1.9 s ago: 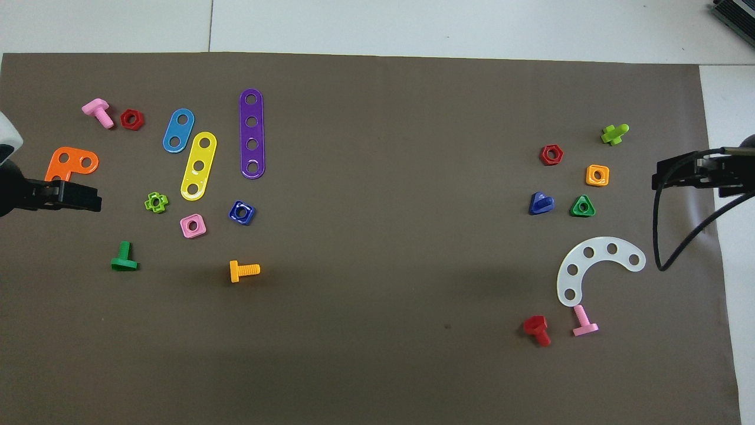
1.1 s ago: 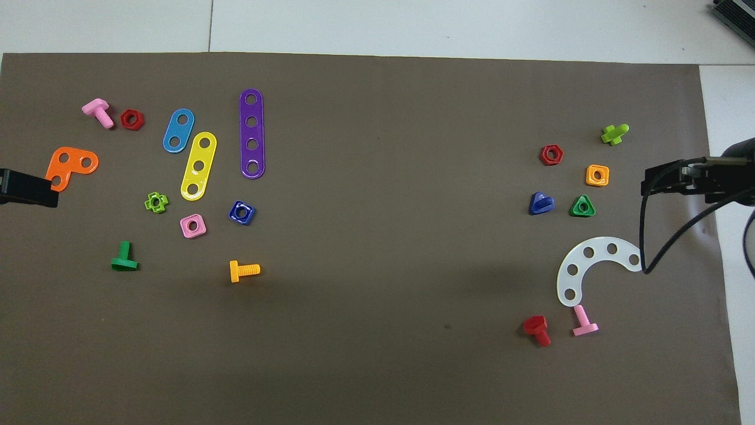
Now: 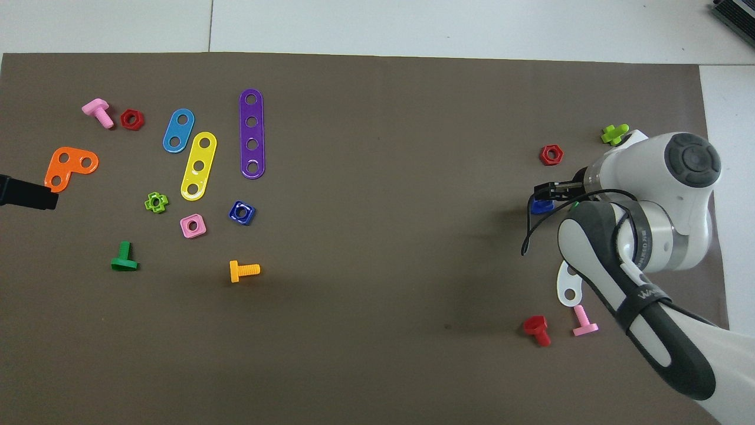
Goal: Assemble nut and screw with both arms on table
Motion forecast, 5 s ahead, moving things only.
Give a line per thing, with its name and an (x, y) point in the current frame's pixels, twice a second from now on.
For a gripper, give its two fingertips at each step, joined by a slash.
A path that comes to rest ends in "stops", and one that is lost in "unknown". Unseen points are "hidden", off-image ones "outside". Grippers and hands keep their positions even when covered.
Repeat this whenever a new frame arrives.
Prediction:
blue triangular-head screw: (541, 204) (541, 204) (541, 204) (543, 201) (487, 187) (446, 179) hidden hidden (359, 199) stops
robot's left gripper: (47, 199)/outside (45, 197)/outside (45, 197)/outside (45, 197)/outside (45, 200)/outside (45, 203)/outside (44, 210)/outside (61, 224)/outside (131, 210)/(78, 200) (207, 195)/(167, 182) (233, 211)/(199, 196)
robot's right gripper: (582, 194)/(541, 196) (560, 194)/(537, 195) (552, 197)/(536, 198) (548, 196)/(540, 197) (519, 162)/(510, 162) (402, 183)/(393, 182) (364, 195)/(356, 193) (374, 198)/(342, 190) (454, 150)/(409, 136) (558, 152)/(505, 144) (671, 179)/(614, 171)

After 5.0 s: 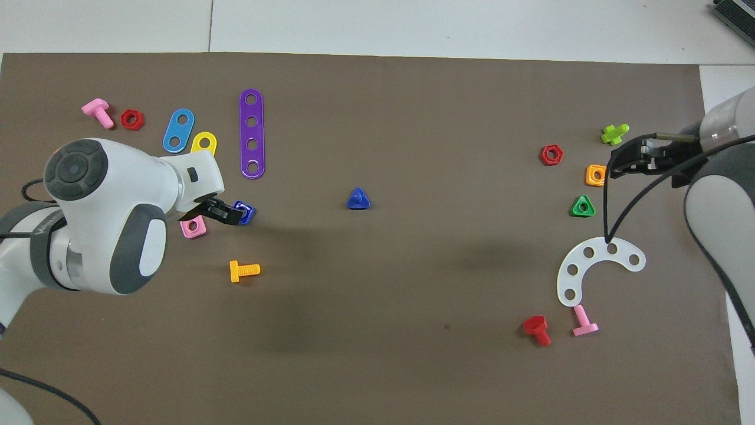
blue square nut: (242, 212) (242, 212) (244, 212) (245, 212) (245, 212) (246, 212) (246, 211) (251, 205) (277, 201) (309, 202) hidden
robot's left gripper: (233, 211)/(199, 196) (256, 214)/(225, 199) (255, 217)/(227, 200) (253, 220)/(227, 204) (253, 222)/(229, 207) (252, 221)/(231, 209) (250, 219)/(233, 209) (251, 209)/(232, 201) (283, 206)/(262, 204) (334, 205)/(312, 208) (358, 193)/(336, 196)
robot's right gripper: (671, 179)/(613, 171) (734, 189)/(671, 182) (741, 199)/(676, 192) (733, 204)/(668, 197) (714, 203)/(650, 198) (720, 203)/(655, 198) stops

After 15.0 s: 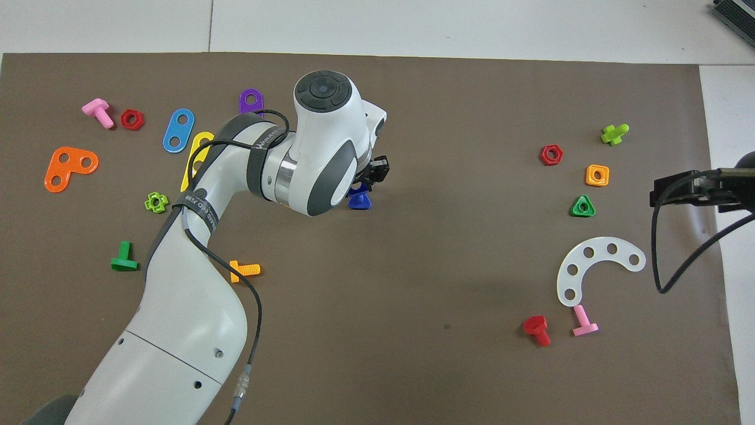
robot's left gripper: (367, 185)/(347, 191) (365, 190)/(344, 196) (368, 193)/(347, 198) (369, 186)/(348, 192) (366, 194)/(346, 200) (370, 195)/(349, 201) (373, 192)/(352, 198) (372, 195)/(350, 201) (371, 174)/(330, 187) (235, 133)/(184, 149) (112, 146)/(54, 156)

